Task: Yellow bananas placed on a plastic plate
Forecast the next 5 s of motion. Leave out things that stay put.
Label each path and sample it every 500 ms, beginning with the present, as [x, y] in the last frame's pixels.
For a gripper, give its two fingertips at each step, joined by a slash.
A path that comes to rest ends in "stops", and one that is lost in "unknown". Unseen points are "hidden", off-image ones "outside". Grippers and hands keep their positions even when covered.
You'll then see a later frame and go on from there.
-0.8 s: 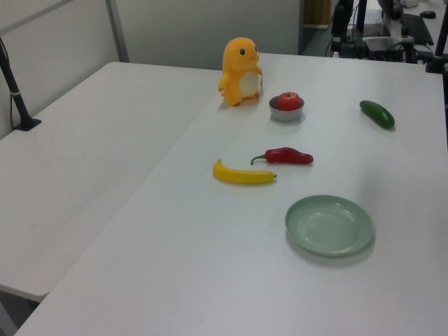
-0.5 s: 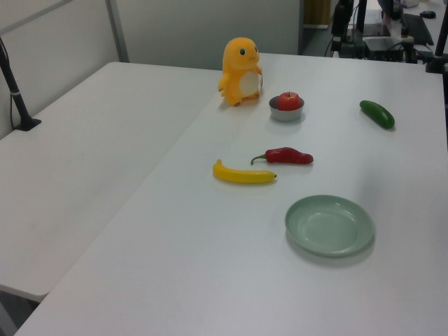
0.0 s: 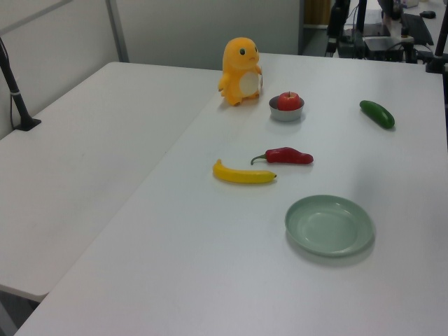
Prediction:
yellow banana: [244, 175] [244, 175] [244, 175] [244, 175] [244, 175] [242, 170] [252, 155] [282, 139] [325, 169] [341, 205] [336, 222]
gripper: [337, 40]/[331, 52] [280, 78]/[270, 91] [252, 124]/[240, 138] [249, 154]/[239, 171] [248, 165]/[240, 183] [244, 175]/[241, 180] [239, 159]/[236, 164] [281, 140]/[278, 145] [326, 171]/[325, 178] [342, 207]/[342, 215] [337, 211]/[336, 228]

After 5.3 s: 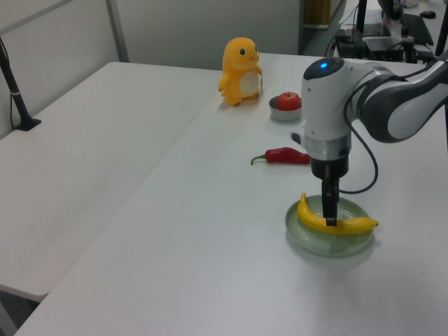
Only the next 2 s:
gripper: [334, 200]/[333, 226] [332, 141]/[326, 164] [349, 70]/[335, 87] [351, 59]/[337, 73] [338, 49]/[333, 60]

